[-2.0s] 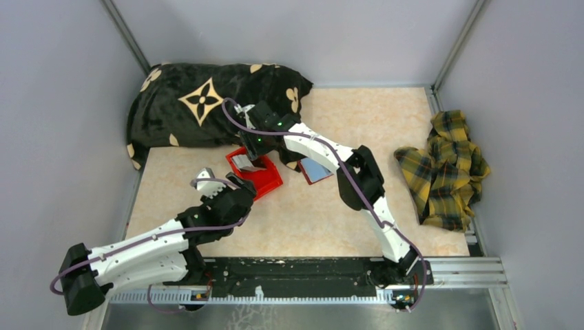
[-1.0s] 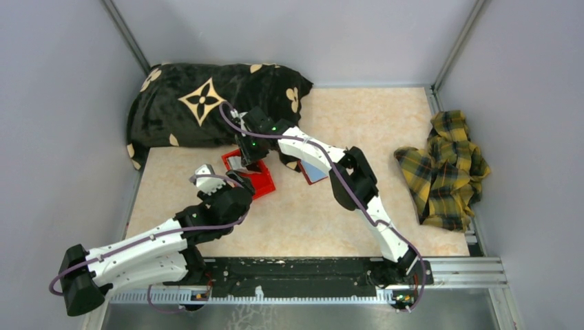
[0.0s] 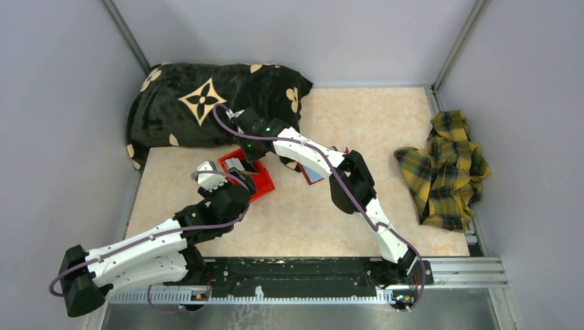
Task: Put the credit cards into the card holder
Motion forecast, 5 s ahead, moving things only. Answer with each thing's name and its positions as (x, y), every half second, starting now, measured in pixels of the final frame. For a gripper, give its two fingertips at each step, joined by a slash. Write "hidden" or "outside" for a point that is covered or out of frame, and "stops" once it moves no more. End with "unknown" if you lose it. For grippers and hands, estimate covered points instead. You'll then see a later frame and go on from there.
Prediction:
black credit card: (249, 165) hidden (285, 178) hidden (297, 192) (295, 193) (291, 193) (288, 193) (292, 184) (298, 172) (303, 164)
robot's left gripper: (229, 187)/(248, 175) (230, 179)/(251, 168) (244, 174)/(261, 161) (269, 171)/(281, 155) (277, 185)/(289, 169) (282, 194)/(294, 179) (290, 195)/(290, 195) (289, 187)/(289, 187) (295, 177)/(295, 177) (296, 159)/(296, 159) (306, 155)/(306, 155)
robot's right gripper: (248, 161)/(248, 161) (261, 154)/(261, 154) (287, 158)/(287, 158) (293, 193)/(293, 193) (300, 201)/(300, 201) (293, 207)/(293, 207) (286, 215)/(286, 215) (293, 214)/(309, 203) (326, 156)/(340, 156) (312, 161)/(320, 163) (310, 165)/(314, 166)

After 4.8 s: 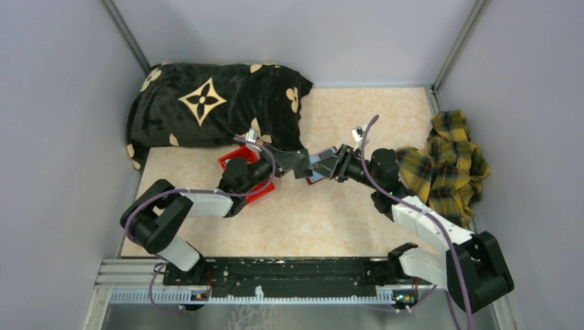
black credit card: (302, 164) (305, 163) (309, 162) (318, 154) (323, 155) (325, 158) (325, 159) (325, 159) (326, 160) (326, 162) (327, 165)
robot's left gripper: (304, 154)/(304, 154) (309, 154)/(309, 154) (308, 153)/(308, 151) (298, 156)/(301, 152) (301, 170)/(305, 167) (302, 178)/(307, 176) (303, 176)/(307, 173) stops
robot's right gripper: (310, 164)/(315, 165) (308, 166)/(310, 166) (310, 165)/(310, 165) (321, 158)/(321, 158) (326, 158)/(326, 158) (328, 162)/(328, 162) (327, 162)/(327, 162) (326, 162)/(326, 162) (327, 165)/(327, 165) (327, 165)/(327, 165) (325, 172)/(325, 172)

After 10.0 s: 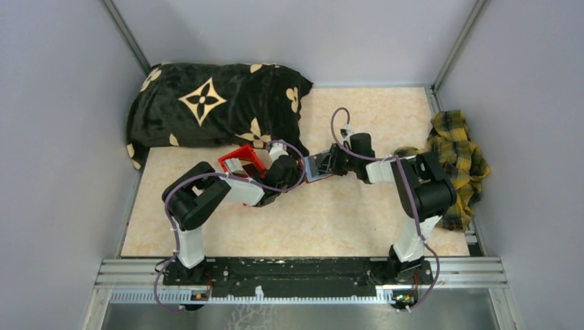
red card holder with blue sleeves: (324, 165) (327, 167) (331, 169) (337, 171) stops
black credit card: (320, 165) (324, 167) (328, 169) (335, 170) (334, 171) (333, 172) (333, 172) stops
robot's left gripper: (304, 175)/(304, 175) (306, 177)/(307, 177) (305, 180)/(305, 180) (306, 180)/(306, 180) (307, 180)/(307, 180) (308, 181)/(308, 181) (315, 183)/(315, 183) (318, 183)/(318, 183) (319, 183)/(319, 183) (319, 183)/(320, 183) (311, 188)/(313, 187)
robot's right gripper: (317, 170)/(320, 171) (316, 171)/(327, 172) (322, 172)/(335, 172) (329, 174)/(342, 174) (334, 172)/(345, 171) (339, 167)/(340, 167) (343, 166)/(343, 166) (339, 165)/(339, 165) (336, 166)/(336, 166) (334, 167)/(334, 167) (341, 157)/(353, 160)

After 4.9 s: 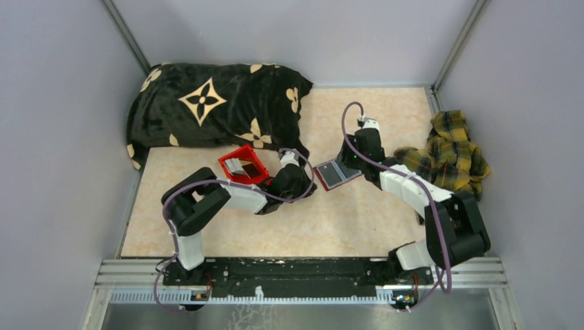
robot's left gripper: (313, 187)/(314, 187) (300, 194)/(303, 193) (272, 173)/(277, 171) (227, 189)/(233, 184) (215, 196)/(220, 191) (214, 198)/(219, 192) (213, 198)/(219, 193) (215, 198)/(220, 193) (217, 198)/(222, 193) (218, 197)/(223, 192) (225, 185)/(234, 178)
robot's right gripper: (339, 156)/(350, 158) (352, 171)/(364, 175) (305, 153)/(318, 151) (255, 166)/(267, 157) (243, 178)/(253, 168) (245, 177)/(253, 168) (250, 171)/(252, 168) (252, 171)/(255, 168) (254, 170)/(257, 167) (255, 167)/(255, 167) (258, 153)/(258, 153)

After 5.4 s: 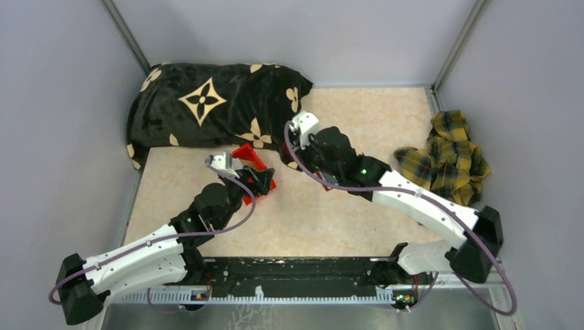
black credit card: hidden hidden (310, 197) (308, 201) (308, 201) (307, 201) (305, 199) (303, 189) (306, 187) (309, 185) (312, 182)
robot's left gripper: (253, 168)/(271, 168) (288, 171)/(300, 187) (302, 175)/(309, 194) (303, 180)/(307, 199) (307, 189)/(307, 203) (308, 199)/(308, 200) (307, 197)/(307, 197) (303, 187)/(303, 187) (308, 183)/(308, 183) (310, 183)/(310, 183) (314, 179)/(314, 179)
robot's right gripper: (296, 154)/(296, 154) (320, 179)/(320, 179) (319, 198)/(319, 198) (318, 202)/(318, 202) (316, 202)/(316, 202) (316, 200)/(316, 200) (315, 198)/(319, 195) (318, 195)/(325, 191) (315, 192)/(321, 188) (316, 184)/(323, 181) (315, 185)/(318, 184)

